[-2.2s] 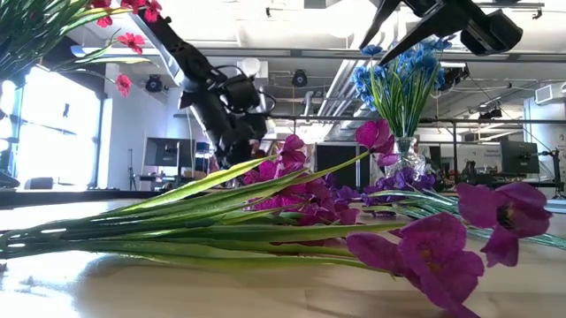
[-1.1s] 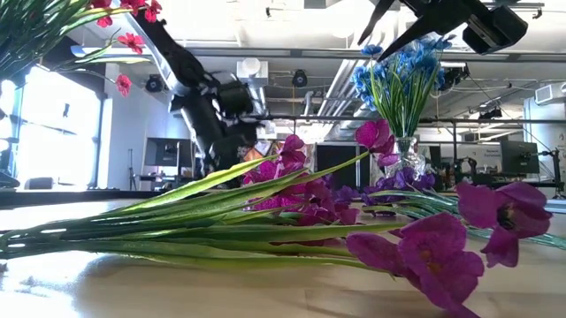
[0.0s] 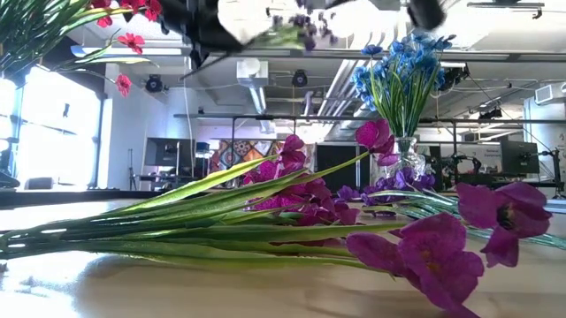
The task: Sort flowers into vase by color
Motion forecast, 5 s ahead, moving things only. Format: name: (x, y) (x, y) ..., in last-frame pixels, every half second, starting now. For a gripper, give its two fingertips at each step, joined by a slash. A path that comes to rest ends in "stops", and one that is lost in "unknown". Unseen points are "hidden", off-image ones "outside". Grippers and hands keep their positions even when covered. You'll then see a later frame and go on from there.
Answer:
purple flower bunch with light green leaves: (276, 37) (194, 19) (187, 4) (191, 6) (208, 16) hidden hidden hidden hidden hidden hidden
robot's left gripper: (243, 51)/(243, 51) outside outside outside outside outside outside outside outside outside outside
robot's right gripper: (314, 1)/(324, 19) outside outside outside outside outside outside outside outside outside outside

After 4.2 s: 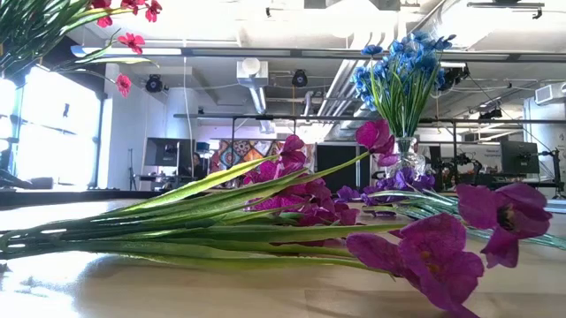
robot's left gripper: outside outside outside outside outside outside outside (261, 9)/(258, 0) (261, 10)/(258, 2) (259, 15)/(256, 7) (258, 18)/(255, 10)
robot's right gripper: outside outside outside outside outside outside outside (354, 13)/(370, 35) (407, 101)/(431, 111) (424, 181)/(454, 184) (432, 218)/(461, 217)

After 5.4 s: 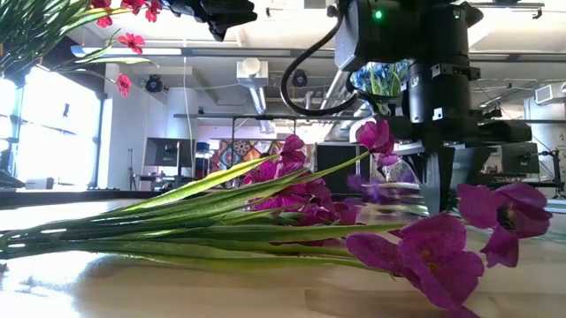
purple flower bunch with blue-green leaves: (423, 202) (378, 137) (433, 94) (488, 52) (532, 18) hidden hidden hidden hidden hidden hidden
robot's left gripper: (258, 18)/(255, 10) (259, 18)/(256, 11) (256, 32)/(257, 24) (255, 46)/(257, 39) (252, 52)/(254, 46) (253, 51)/(255, 45) (254, 49)/(255, 43) (255, 46)/(256, 39) (259, 37)/(260, 29) stops
robot's right gripper: (443, 230)/(454, 230) (370, 154)/(370, 154) (355, 4)/(355, 5) outside outside outside outside outside outside outside outside

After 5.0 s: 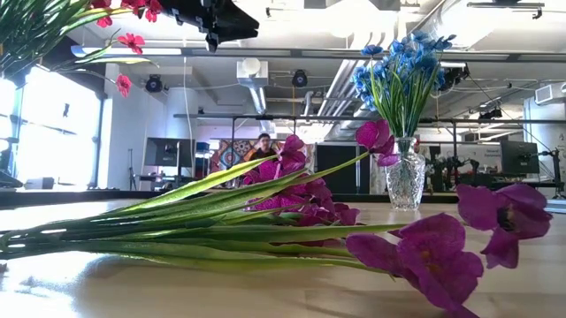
purple flower bunch with blue-green leaves: hidden hidden hidden hidden hidden (463, 16) (442, 16) hidden (304, 14) (310, 14) (294, 16)
robot's left gripper: (259, 35)/(260, 28) (260, 30)/(262, 24) (261, 28)/(262, 22) (261, 29)/(261, 23) (260, 29)/(261, 24) (261, 28)/(262, 22) (267, 13)/(267, 2) outside outside outside outside

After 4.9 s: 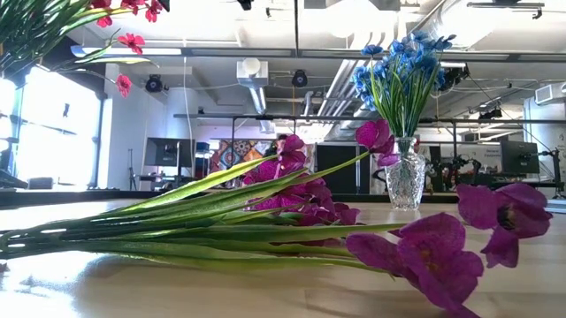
purple flower bunch with blue-green leaves: (296, 16) (285, 16) (277, 17) (274, 18) (273, 18) (273, 18) hidden hidden hidden hidden hidden

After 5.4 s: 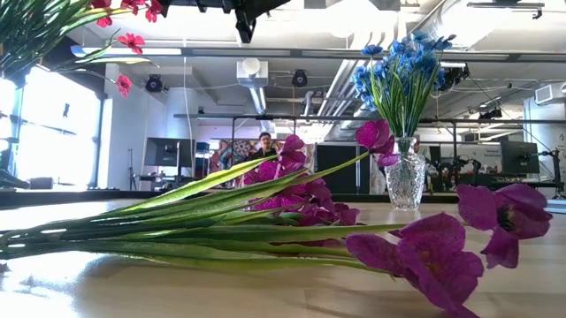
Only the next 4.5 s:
robot's left gripper: outside (292, 2)/outside (293, 3)/outside (293, 3)/outside outside (281, 22)/(280, 11) (263, 41)/(253, 15) (267, 65)/(263, 41) (279, 95)/(278, 67) (274, 141)/(265, 113)

